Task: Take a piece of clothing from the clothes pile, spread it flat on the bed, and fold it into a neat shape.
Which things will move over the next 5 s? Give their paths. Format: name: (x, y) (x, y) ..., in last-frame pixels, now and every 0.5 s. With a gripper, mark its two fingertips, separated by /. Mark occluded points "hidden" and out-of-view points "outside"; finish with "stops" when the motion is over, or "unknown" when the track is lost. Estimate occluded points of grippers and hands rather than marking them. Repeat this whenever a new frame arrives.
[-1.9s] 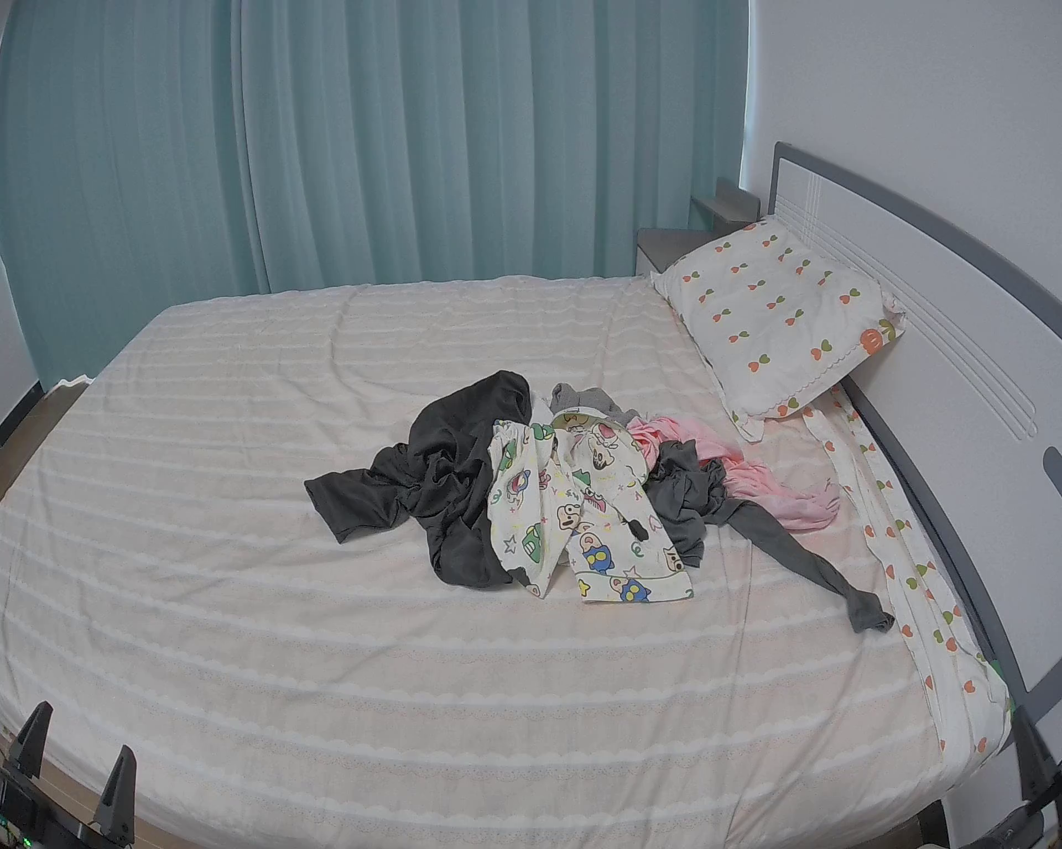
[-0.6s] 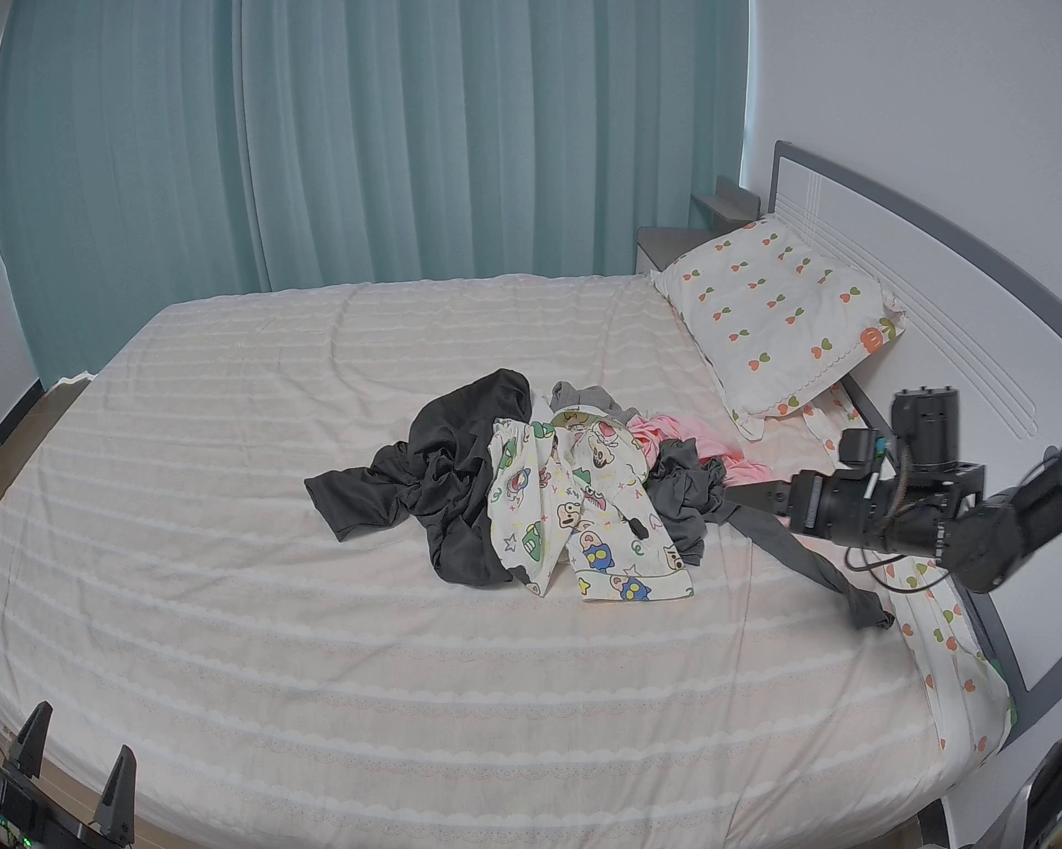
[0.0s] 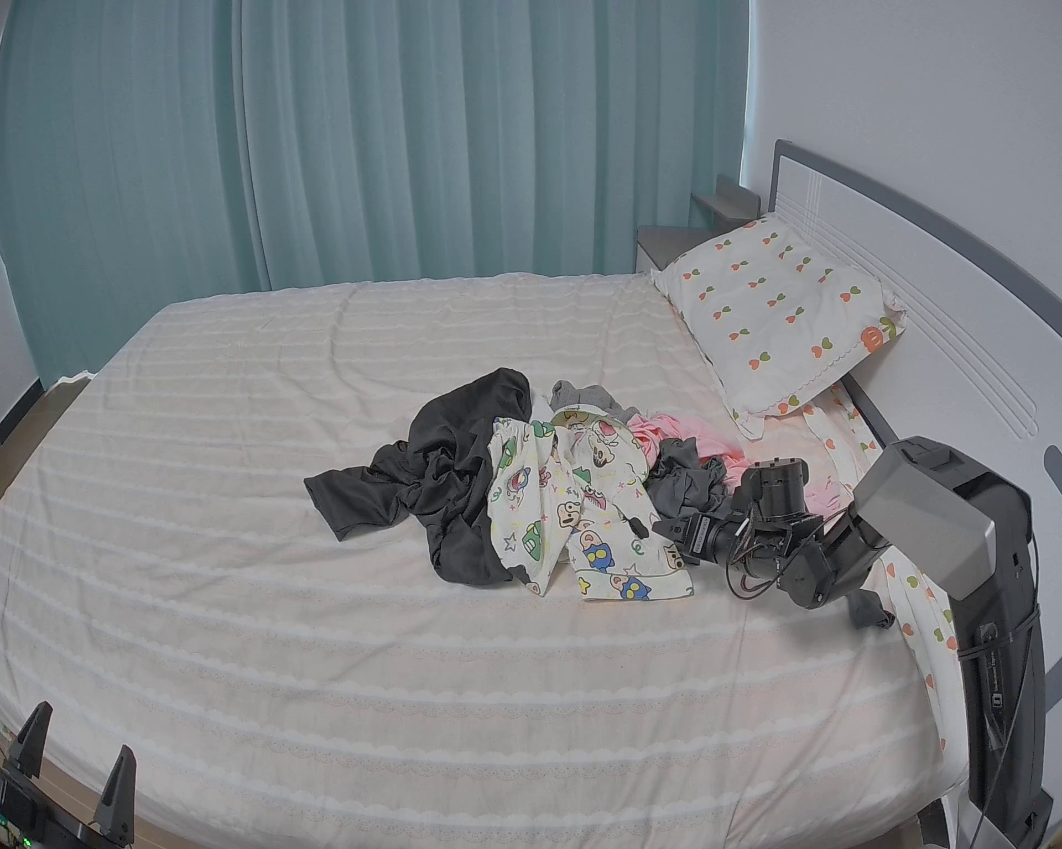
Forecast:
white cartoon-print pajama shirt: (581, 507) (581, 507) (581, 507) (583, 510) (585, 513) (598, 522) (629, 561) (678, 569) (730, 567) (733, 542) (736, 516)
robot's left gripper: (51, 707)/(127, 748) (51, 707)/(127, 748) (51, 707)/(127, 748) (51, 707)/(127, 748) (51, 707)/(127, 748) (51, 706)/(127, 748) (0, 650)/(59, 697) (143, 609)/(191, 693) (335, 675)/(393, 745) (440, 716)/(513, 780) (483, 710)/(568, 756)
robot's right gripper: (656, 527)/(709, 544) (633, 547)/(687, 559) (610, 559)/(649, 565) (635, 561)/(638, 562) (645, 571)/(647, 572) (686, 556)/(688, 557) (739, 516)/(740, 516) (813, 411)/(812, 412) (837, 306)/(836, 309) (809, 249)/(808, 253) (790, 226)/(789, 230)

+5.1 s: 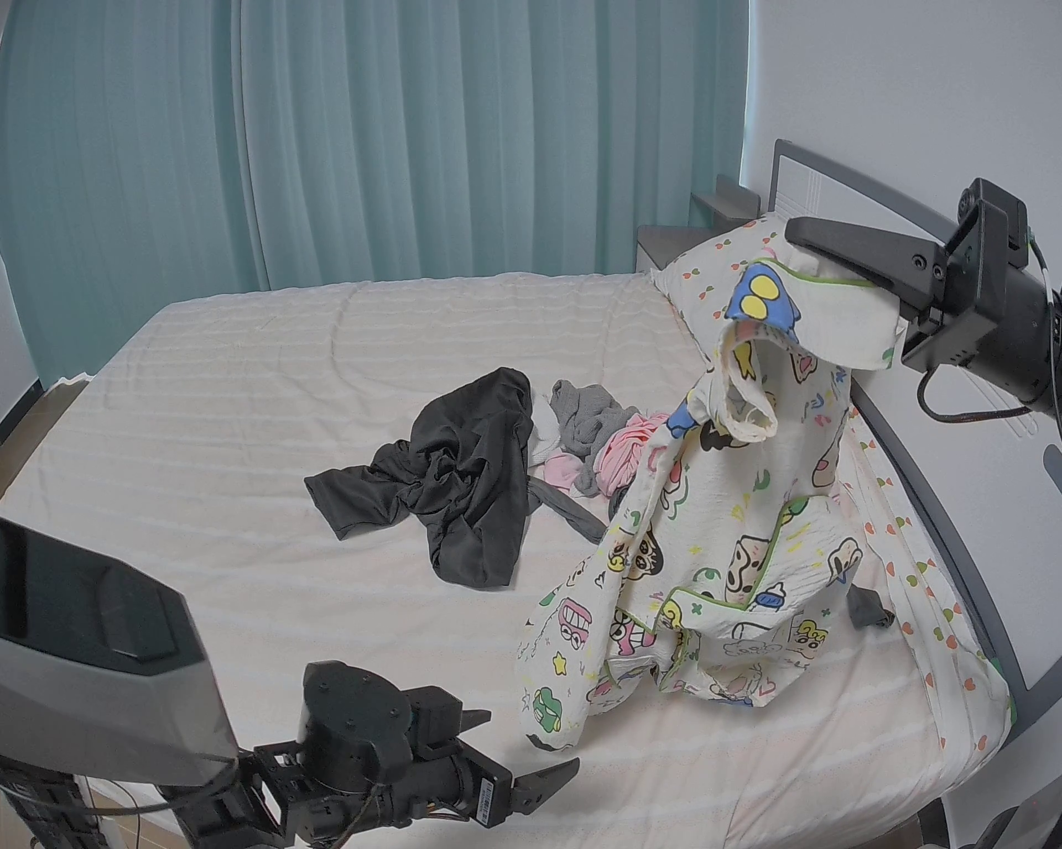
white cartoon-print pajama shirt: (737, 511) (734, 500) (732, 491) (735, 495) (706, 498) (623, 474) (570, 465) (585, 529) (593, 546) (589, 539) (582, 535)
robot's left gripper: (486, 717)/(571, 761) (502, 685)/(590, 711) (512, 688)/(587, 705) (516, 710)/(520, 710) (412, 562)/(416, 561) (284, 337)/(287, 335) (227, 261)/(231, 259) (261, 359)/(265, 357) (268, 395)/(272, 393) (250, 403)/(254, 401) (234, 389)/(238, 387)
robot's right gripper: (788, 221)/(787, 225) (776, 207)/(776, 211) (766, 200)/(766, 205) (777, 205)/(777, 209) (845, 264)/(845, 268) (898, 280)/(898, 283) (933, 238)/(933, 241) (911, 328)/(910, 331) (914, 329)/(914, 332) (923, 317)/(922, 319) (924, 315)/(923, 317)

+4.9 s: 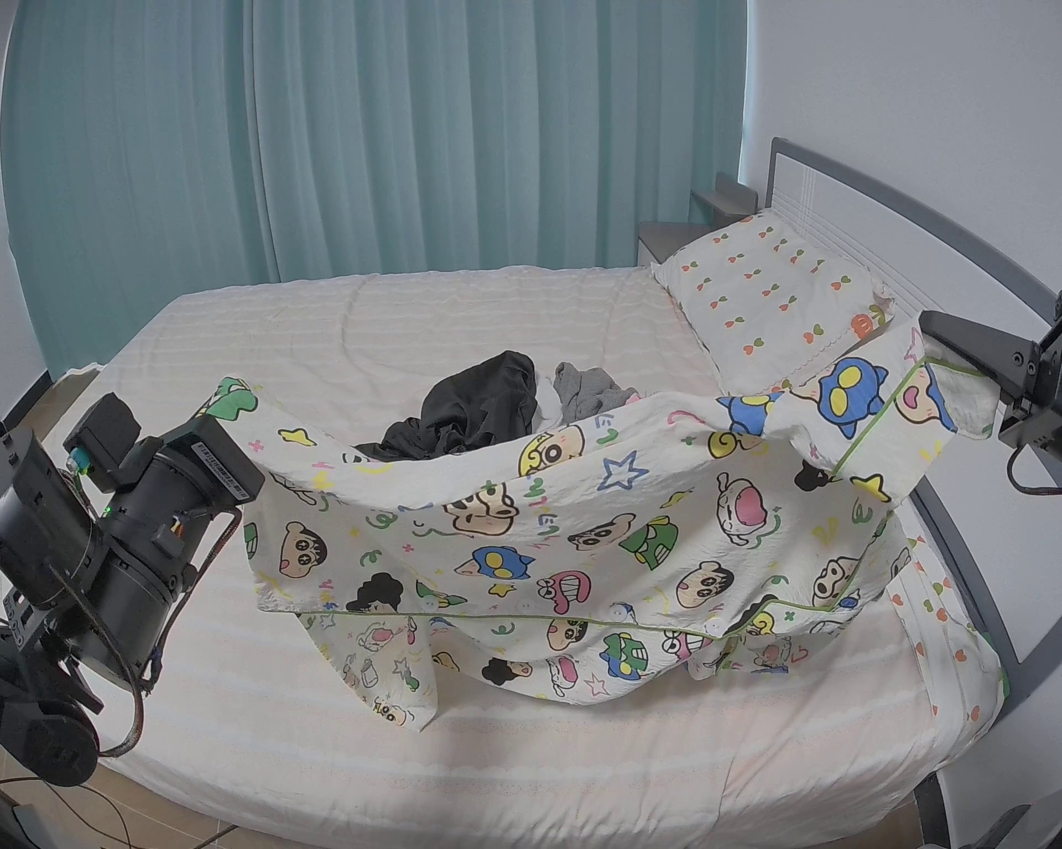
white cartoon-print pajama shirt: (581, 534) (585, 538) (588, 542) (588, 544) (582, 539) (569, 539) (558, 543) (553, 548) (554, 542) (563, 529) (566, 599)
robot's left gripper: (235, 390)/(239, 388) (231, 383)/(235, 381) (230, 382)/(234, 379) (228, 379)/(232, 378) (216, 374)/(220, 372) (193, 364)/(197, 362) (183, 362)/(187, 360) (177, 366)/(181, 363) (163, 367)/(166, 364) (129, 364)/(132, 362) (106, 391)/(109, 389)
robot's right gripper: (924, 315)/(923, 318) (923, 315)/(922, 318) (920, 313)/(920, 316) (917, 314)/(916, 317) (910, 314)/(909, 317) (896, 312)/(895, 315) (879, 320)/(878, 323) (880, 333)/(879, 336) (910, 340)/(909, 342) (987, 316)/(984, 319) (1014, 312)/(1010, 314)

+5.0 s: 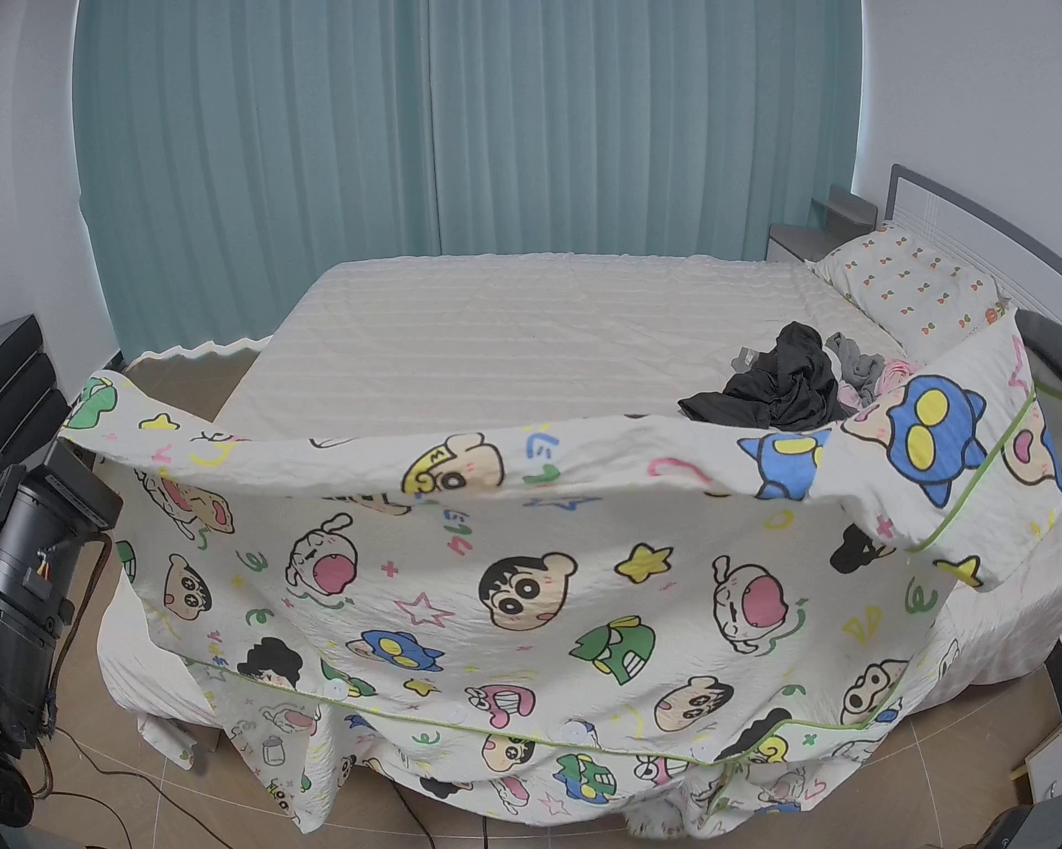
white cartoon-print pajama shirt: (566, 599) (563, 632) (559, 618) (549, 618) (553, 647) (546, 656) (542, 666) stops
robot's left gripper: (106, 391)/(109, 389) (180, 466)/(184, 464) (236, 452)/(240, 451) (273, 425)/(276, 423) (323, 451)/(326, 450) (344, 482)/(348, 481) (309, 499)/(371, 480) (277, 504)/(336, 482) (260, 511)/(320, 488) (254, 514)/(315, 489) (254, 521)/(314, 496)
robot's right gripper: (1014, 312)/(1010, 314) (909, 367)/(908, 370) (860, 382)/(860, 384) (818, 359)/(819, 361) (769, 383)/(771, 385) (722, 421)/(723, 422) (679, 434)/(705, 449) (687, 430)/(725, 470) (694, 425)/(727, 474) (701, 393)/(722, 457) (709, 491)/(732, 555)

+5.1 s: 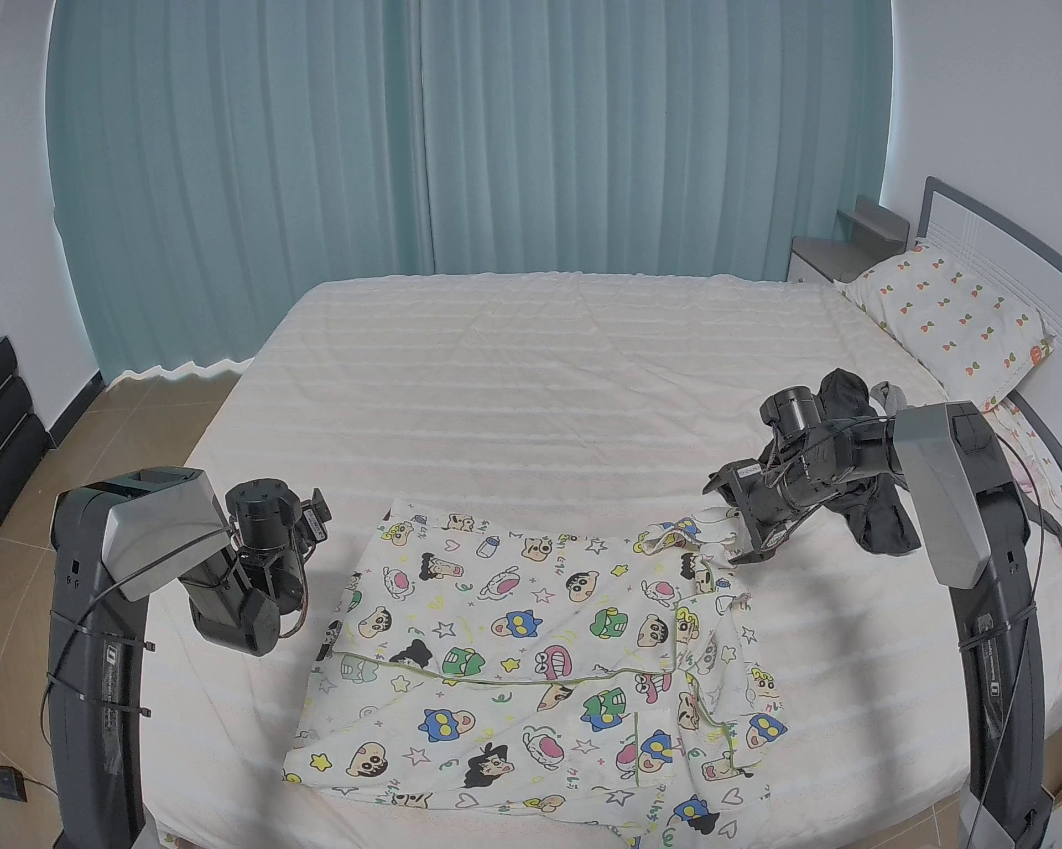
white cartoon-print pajama shirt: (539, 668) (539, 668) (539, 668) (539, 668) (539, 668) (539, 668) (540, 668) (550, 668) (573, 667) stops
robot's left gripper: (254, 522)/(314, 496) (254, 525)/(314, 496) (262, 566)/(314, 524) (258, 612)/(302, 560) (260, 623)/(305, 573) (260, 624)/(305, 574) (260, 623)/(305, 573) (261, 624)/(307, 574) (270, 631)/(318, 582) (291, 652)/(342, 608) (318, 711)/(380, 679)
robot's right gripper: (707, 493)/(733, 556) (714, 438)/(756, 497) (766, 601)/(817, 615) (769, 658)/(823, 649) (726, 657)/(785, 640) (709, 662)/(767, 648) (733, 663)/(736, 663) (776, 649)/(780, 648) (830, 649)/(833, 649) (828, 647)/(843, 646) (795, 654)/(852, 653)

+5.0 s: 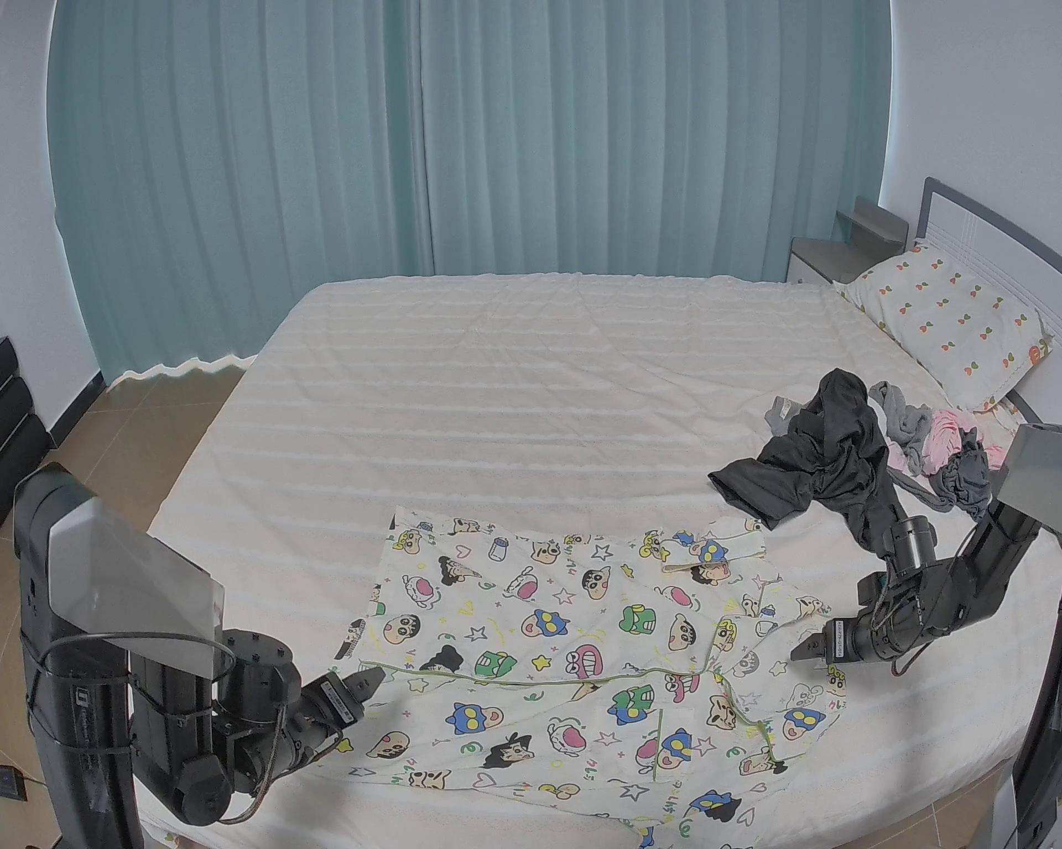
white cartoon-print pajama shirt: (579, 667) (579, 667) (579, 662) (579, 635) (576, 604) stops
robot's left gripper: (318, 711)/(380, 679) (322, 740)/(387, 714) (330, 742)/(396, 715) (330, 738)/(395, 710) (329, 733)/(393, 705) (325, 725)/(388, 695) (323, 722)/(386, 691) (324, 721)/(387, 690) (323, 721)/(386, 690) (323, 722)/(386, 691) (320, 730)/(385, 705)
robot's right gripper: (795, 654)/(852, 653) (807, 706)/(860, 696) (788, 758)/(838, 737) (761, 776)/(811, 748) (725, 735)/(778, 711) (710, 750)/(764, 727) (727, 725)/(780, 704) (711, 737)/(760, 712) (729, 727)/(733, 726) (748, 741)/(750, 740) (767, 756)/(769, 755)

